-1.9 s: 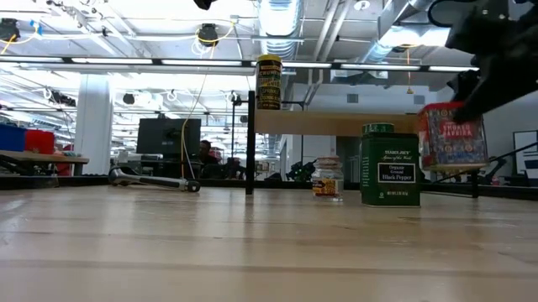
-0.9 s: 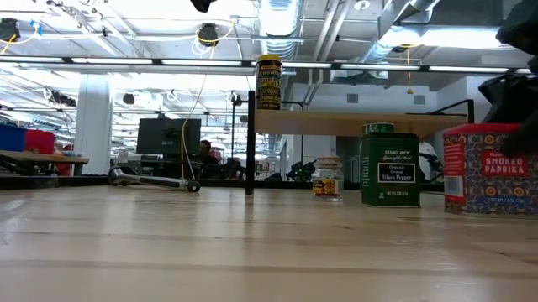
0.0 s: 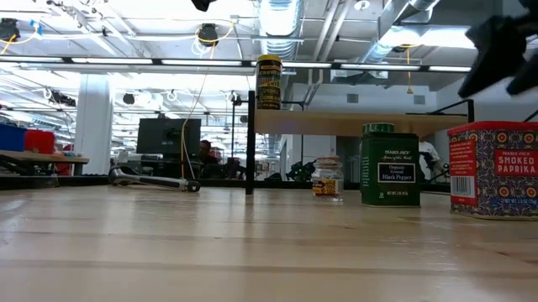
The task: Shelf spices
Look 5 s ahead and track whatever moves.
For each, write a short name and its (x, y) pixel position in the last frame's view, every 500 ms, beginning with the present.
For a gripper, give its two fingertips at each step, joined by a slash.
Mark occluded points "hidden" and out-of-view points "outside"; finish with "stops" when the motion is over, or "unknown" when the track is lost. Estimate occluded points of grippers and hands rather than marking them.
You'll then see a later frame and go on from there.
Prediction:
yellow-lidded seasoning canister: (269, 83) (269, 83) (269, 83) (269, 83) (269, 83) (269, 83) (269, 76) (269, 57) (270, 39) (280, 57) (278, 90)
left gripper: outside (250, 4)/(239, 8) (261, 32)/(252, 40) (266, 48)/(254, 59) (273, 61)/(257, 72) (285, 74)/(265, 81) (292, 73)/(271, 78) (294, 50)/(273, 57) (296, 26)/(274, 36) (309, 46)/(285, 53) (307, 83)/(285, 86)
right gripper: (508, 91)/(459, 95) (419, 53)/(425, 54) (398, 54)/(402, 56) (392, 57)/(396, 59) (391, 59)/(395, 60) (391, 59)/(395, 60) (389, 58)/(394, 60) (386, 58)/(390, 59) (382, 57)/(387, 59) (380, 55)/(385, 57) (379, 53)/(383, 55)

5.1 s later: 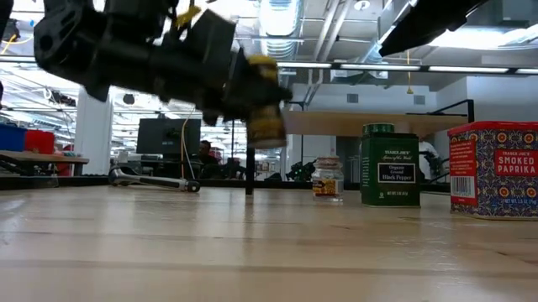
yellow-lidded seasoning canister: (265, 102) (256, 131) (254, 147) (252, 156) stops
left gripper: (293, 96)/(273, 98) (284, 130)/(266, 129) (284, 146)/(265, 144) (282, 156)/(261, 154) (284, 140)/(260, 141) (274, 80)/(267, 94) (264, 44)/(255, 52) (255, 7)/(242, 11) (245, 4)/(235, 9) outside (114, 0)/(150, 26)
right gripper: (379, 53)/(383, 55) (377, 56)/(381, 58) (377, 60)/(382, 62) (377, 64)/(382, 66) (377, 64)/(382, 66) (377, 59)/(381, 62) (375, 36)/(380, 38) (374, 14)/(379, 15) (374, 9)/(380, 10) outside outside

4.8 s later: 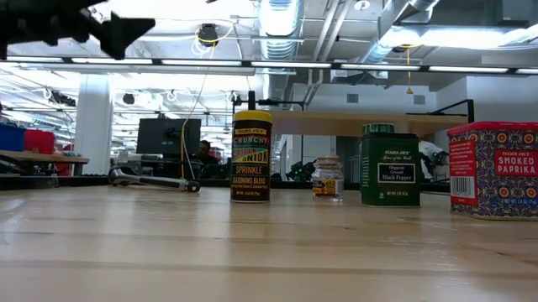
left gripper: (111, 0)/(156, 22) (119, 1)/(143, 33) (121, 22)/(144, 51) (123, 47)/(146, 68) (118, 50)/(146, 67) (100, 13)/(140, 32) (100, 19)/(138, 43) (104, 36)/(139, 65) stops
right gripper: outside outside outside (436, 26)/(423, 46) (433, 60)/(417, 78) stops

